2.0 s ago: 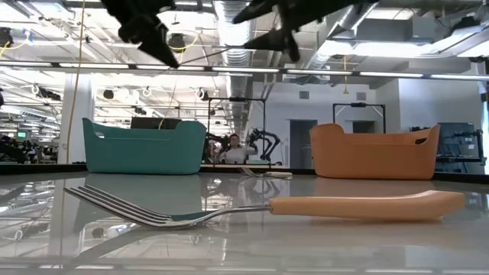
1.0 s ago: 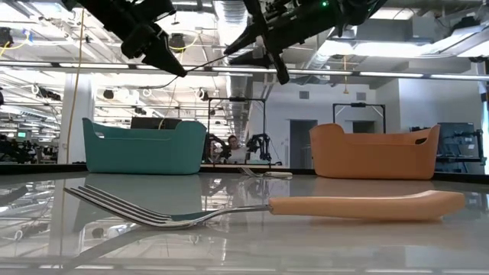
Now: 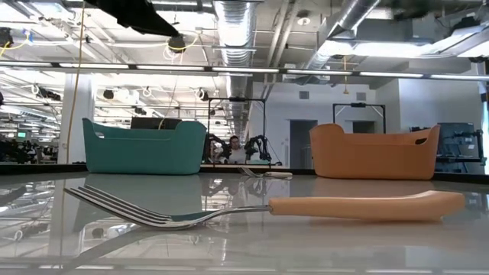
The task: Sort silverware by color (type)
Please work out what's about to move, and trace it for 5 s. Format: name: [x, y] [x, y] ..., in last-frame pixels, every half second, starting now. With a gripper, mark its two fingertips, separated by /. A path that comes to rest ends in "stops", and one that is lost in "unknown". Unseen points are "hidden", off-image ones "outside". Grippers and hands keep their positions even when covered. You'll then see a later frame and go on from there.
robot's left gripper: [178, 34]/[176, 32] [205, 49]/[203, 44] [239, 88]/[243, 83] [259, 117]/[260, 116] [256, 119]/[254, 119] [255, 154]/[250, 157] [259, 157]/[253, 160] [259, 141]/[257, 141] [232, 86]/[235, 82] [194, 37]/[194, 27] [166, 31]/[167, 18]
robot's right gripper: outside outside outside outside outside outside outside outside [369, 32]/[367, 51] [252, 93]/[258, 100] [249, 155]/[255, 156]

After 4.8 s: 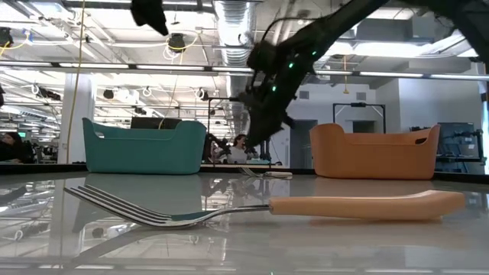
slim all-metal fork: [264, 174] [264, 174] [264, 174] [260, 175] [253, 176] [246, 177] [241, 178] [236, 179] stops
robot's left gripper: [169, 34]/[167, 24] [165, 25]/[167, 11] [173, 22]/[175, 8] [172, 18]/[175, 3] [172, 16]/[172, 1] [170, 18]/[169, 4] [172, 20]/[169, 9] [174, 18]/[169, 7] [176, 19]/[170, 10] [184, 18]/[176, 10] [182, 32]/[174, 23]
robot's right gripper: [247, 141]/[254, 143] [255, 168]/[262, 168] [258, 176]/[264, 175] [255, 179]/[261, 179] [253, 181]/[254, 181] [247, 161]/[247, 161] [236, 103]/[238, 104] [262, 161]/[270, 163] [258, 163]/[272, 165] [253, 162]/[279, 164] [247, 190]/[275, 190]

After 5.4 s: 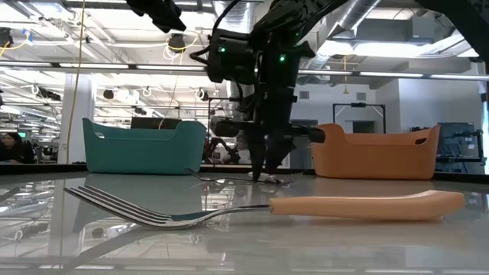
white-handled fork: [266, 178] hidden hidden [426, 22] [420, 40] [407, 67] [386, 79] [378, 80] [348, 86] [317, 92] [260, 105]
robot's left gripper: [185, 29]/[177, 21] [214, 36]/[213, 22] [300, 14]/outside [346, 10]/outside [332, 36]/outside [330, 52]/[338, 16] [324, 62]/[333, 28] [325, 57]/[330, 38] [327, 50]/[328, 47] [293, 74]/[294, 73] [214, 51]/[215, 50]
robot's right gripper: [262, 181]/[269, 181] [285, 73]/[289, 75] outside/[395, 0] outside/[419, 3] [376, 42]/[374, 51] [356, 65]/[356, 71] [339, 74]/[339, 79] [338, 73]/[338, 78] [340, 71]/[340, 78] [369, 19]/[369, 55] outside/[365, 29]

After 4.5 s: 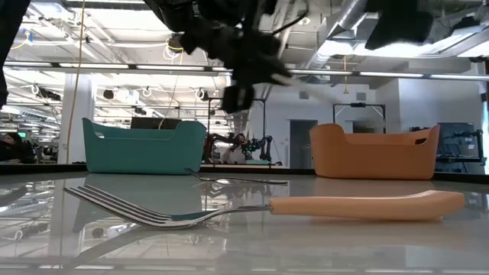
slim all-metal fork: [235, 179] [235, 179] [235, 179] [235, 179] [235, 179] [235, 179] [235, 179] [235, 179] [235, 179] [227, 115] [221, 78]
white-handled fork: [317, 92] [260, 105] [202, 118] [168, 126] hidden hidden hidden hidden hidden hidden hidden
robot's left gripper: [293, 74]/[294, 73] [214, 51]/[215, 50] [148, 82]/[149, 82] [148, 114]/[148, 113] [137, 117]/[142, 114] [172, 73]/[172, 63] [219, 120]/[213, 118] [237, 174]/[232, 177] [219, 200]/[218, 200] [232, 126]/[231, 126] [229, 52]/[229, 52]
robot's right gripper: [369, 19]/[369, 55] outside/[365, 29] [359, 12]/[363, 50] outside/[351, 39] outside/[350, 39] [320, 15]/[331, 48] [320, 14]/[330, 49] [337, 3]/[343, 43] [340, 8]/[347, 47] outside/[396, 28] outside/[332, 8]

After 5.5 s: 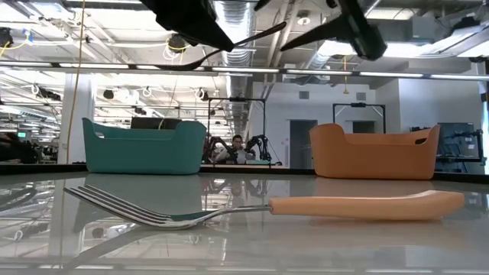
slim all-metal fork: [216, 51] [213, 52] [211, 53] [217, 59] [228, 65] hidden hidden hidden hidden hidden hidden
robot's left gripper: [234, 46]/[234, 46] [227, 45]/[227, 45] [222, 51]/[222, 51] [220, 51]/[220, 51] [217, 51]/[214, 49] [209, 64]/[205, 61] [215, 73]/[212, 65] [222, 59]/[220, 47] [221, 57]/[217, 45] [219, 55]/[215, 42] [217, 55]/[213, 43]
robot's right gripper: [259, 12]/[283, 51] [244, 4]/[264, 43] [242, 20]/[255, 45] [250, 37]/[250, 38] [270, 66]/[271, 67] [384, 1]/[385, 2] outside outside outside outside outside

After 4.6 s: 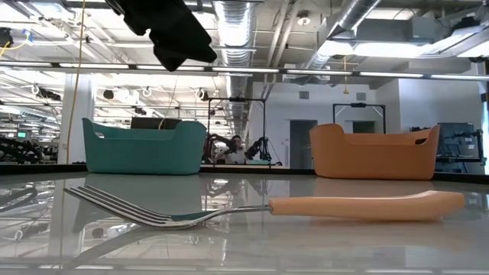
orange-handled fork: [274, 207] [274, 207] [274, 207] [274, 207] [289, 209] [298, 201] [282, 149] [281, 83] [284, 69] [287, 65] [292, 57]
robot's left gripper: [218, 54]/[214, 42] [220, 62]/[217, 50] [275, 113]/[268, 103] [257, 103]/[241, 80] [275, 251]/outside outside [262, 151]/[261, 152] [271, 87]/[272, 87] [281, 74]/[282, 74] [287, 66]/[288, 65] [289, 61]/[290, 61]
robot's right gripper: outside outside outside [487, 6]/[448, 46] outside/[402, 32] outside outside outside/[359, 1] [343, 33]/[333, 40] [348, 41]/[335, 48] [347, 42]/[334, 49]

